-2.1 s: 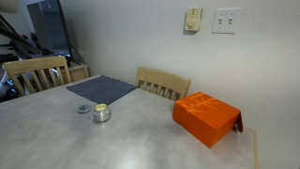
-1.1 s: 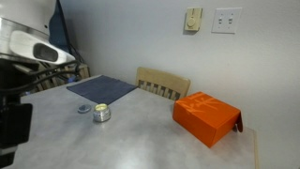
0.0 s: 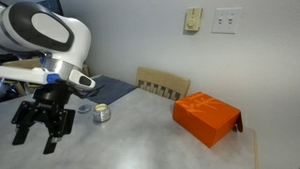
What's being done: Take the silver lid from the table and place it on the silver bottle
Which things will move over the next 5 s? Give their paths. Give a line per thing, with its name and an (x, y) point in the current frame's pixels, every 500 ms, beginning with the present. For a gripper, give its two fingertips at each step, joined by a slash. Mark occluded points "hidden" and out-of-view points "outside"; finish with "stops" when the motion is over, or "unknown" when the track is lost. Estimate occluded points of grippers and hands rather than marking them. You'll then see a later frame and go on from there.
silver lid: (84, 109) (84, 109) (84, 109) (84, 109) (84, 109) (84, 109) (84, 109) (84, 109) (82, 107) (80, 105) (78, 104)
gripper: (47, 152)/(18, 144) (67, 144)/(40, 141) (70, 140)/(44, 138) (78, 121)/(55, 123) (70, 117)/(47, 120) (80, 115)/(58, 117) (86, 108)/(68, 109) (97, 102)/(80, 104) (95, 104)/(80, 104) (91, 102)/(77, 102) (89, 100)/(76, 101)

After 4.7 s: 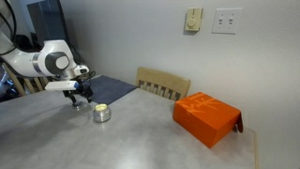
gripper: (90, 101)/(76, 102) (88, 99)/(75, 100) (73, 94)/(58, 91) (80, 103)/(65, 102) (76, 108)/(60, 107) (82, 107)/(65, 107) (84, 106)/(67, 107) (85, 105)/(68, 106) stops

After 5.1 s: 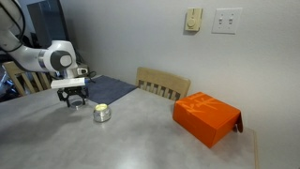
silver lid: (77, 104) (76, 103) (83, 101) (86, 88) (83, 87) (79, 88) (79, 88) (86, 88) (93, 89) (97, 94) (98, 96)
gripper: (84, 103)/(70, 106) (83, 103)/(71, 105) (89, 100)/(78, 103) (93, 85)/(82, 89) (93, 78)/(82, 80) (85, 86)/(73, 85) (85, 86)/(73, 86) (93, 86)/(83, 85) (99, 87)/(91, 85) (103, 94)/(95, 91) (105, 96)/(98, 93)

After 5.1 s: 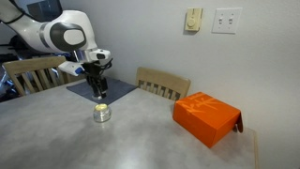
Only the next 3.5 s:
silver lid: (98, 96) (98, 96) (97, 99) (96, 103) (97, 105) (100, 104) (101, 108) (101, 108)
gripper: (105, 97)/(97, 93) (104, 97)/(97, 93) (101, 100)/(96, 95) (100, 105)/(96, 99) (101, 108)/(97, 102) (102, 106)/(99, 100) (104, 111)/(100, 105) (104, 111)/(101, 105)

